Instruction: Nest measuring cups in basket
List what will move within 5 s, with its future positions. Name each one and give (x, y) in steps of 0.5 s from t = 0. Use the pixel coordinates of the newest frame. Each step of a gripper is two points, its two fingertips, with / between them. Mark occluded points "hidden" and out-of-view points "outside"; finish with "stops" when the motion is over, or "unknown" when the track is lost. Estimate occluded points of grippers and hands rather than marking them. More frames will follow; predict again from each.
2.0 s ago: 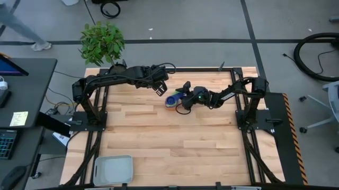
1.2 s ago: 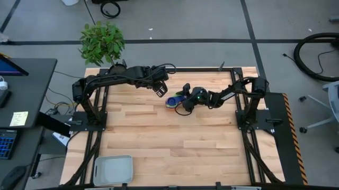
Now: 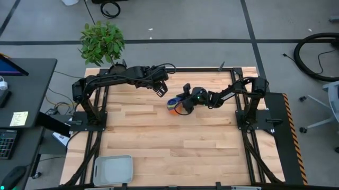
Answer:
stack of colorful measuring cups: (174, 106) (174, 101) (172, 98) (170, 96) (166, 95) (161, 95) (157, 94) (140, 109) (132, 117) (131, 123) (131, 127)
robot's left gripper: (155, 81)/(159, 84) (155, 81)/(159, 84) (155, 81)/(158, 84) (149, 78)/(153, 81) (139, 77)/(143, 80) (127, 78)/(131, 82) (117, 82)/(121, 86) (114, 96)/(115, 101) (113, 111)/(111, 117) (111, 114)/(109, 120) (112, 123)/(109, 129)
robot's right gripper: (177, 98)/(177, 96) (177, 93)/(177, 91) (177, 90)/(177, 88) (175, 89)/(175, 87) (175, 84)/(175, 81) (169, 85)/(169, 82) (165, 86)/(165, 83) (146, 102)/(145, 99) (138, 105)/(137, 102) (137, 112)/(136, 109) (137, 116)/(136, 113)

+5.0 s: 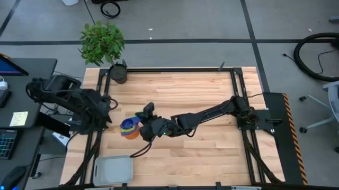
robot's left gripper: (112, 123)/(109, 129) (111, 127)/(108, 133) (114, 130)/(111, 134) (115, 133)/(114, 135) (123, 132)/(120, 140) (122, 139)/(118, 148) (125, 129)/(121, 138) (123, 123)/(121, 133) (126, 124)/(125, 133) stops

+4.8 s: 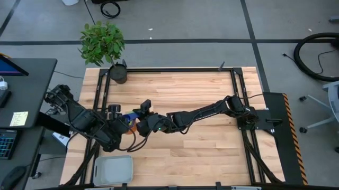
stack of colorful measuring cups: (129, 122) (130, 121) (129, 117) stops
robot's right gripper: (134, 112)/(133, 110) (134, 109)/(134, 107) (134, 107)/(134, 105) stops

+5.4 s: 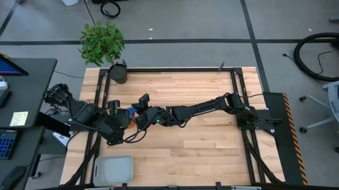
stack of colorful measuring cups: (129, 117) (128, 116) (128, 116) (128, 117) (128, 122) (128, 129) (127, 135) (126, 137) (125, 139) (124, 142) (122, 146)
robot's left gripper: (127, 118)/(128, 127) (126, 118)/(127, 127) (125, 117)/(126, 126) (127, 119)/(127, 125) (126, 123)/(126, 130) (124, 131)/(124, 137) (125, 135)/(126, 140) (124, 138)/(124, 143) (125, 139)/(125, 143) (121, 141)/(121, 145) (113, 146)/(113, 151)
robot's right gripper: (133, 106)/(132, 103) (131, 105)/(131, 102) (132, 106)/(131, 103) (132, 107)/(131, 104) (131, 112)/(130, 110) (130, 123)/(129, 120) (130, 126)/(129, 124) (130, 130)/(129, 127) (130, 131)/(129, 128) (125, 135)/(124, 133) (119, 138)/(118, 136)

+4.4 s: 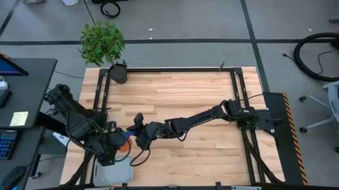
stack of colorful measuring cups: (124, 141) (122, 145) (120, 149) (117, 153) (118, 158) (119, 162) (120, 166) stops
robot's left gripper: (123, 140)/(123, 145) (114, 145)/(114, 149) (113, 149)/(113, 153) (114, 155)/(114, 159) (112, 161)/(112, 165) (114, 167)/(115, 172) (116, 170)/(117, 174) stops
robot's right gripper: (128, 135)/(126, 132) (119, 138)/(118, 136) (119, 141)/(118, 139) (119, 147)/(118, 144) (117, 153)/(116, 150) (119, 159)/(118, 157) (122, 161)/(120, 159) stops

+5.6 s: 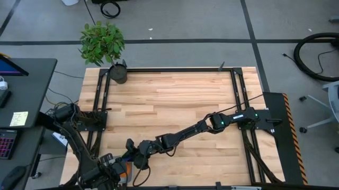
stack of colorful measuring cups: (122, 167) (121, 167) (114, 163) stops
robot's left gripper: (115, 173)/(116, 177) (113, 174)/(115, 178) (107, 179)/(108, 180) (108, 177)/(109, 177) (110, 174)/(111, 176) (108, 176)/(109, 177) (102, 174)/(102, 174) (100, 170)/(100, 170) (100, 166)/(100, 166) (103, 164)/(103, 164) (105, 162)/(105, 162)
robot's right gripper: (124, 162)/(121, 159) (124, 160)/(121, 157) (119, 156)/(117, 152) (120, 154)/(118, 150) (120, 152)/(118, 149) (118, 150)/(116, 147) (120, 155)/(119, 154) (124, 164)/(124, 164) (126, 168)/(126, 168) (126, 163)/(126, 163) (128, 168)/(128, 168)

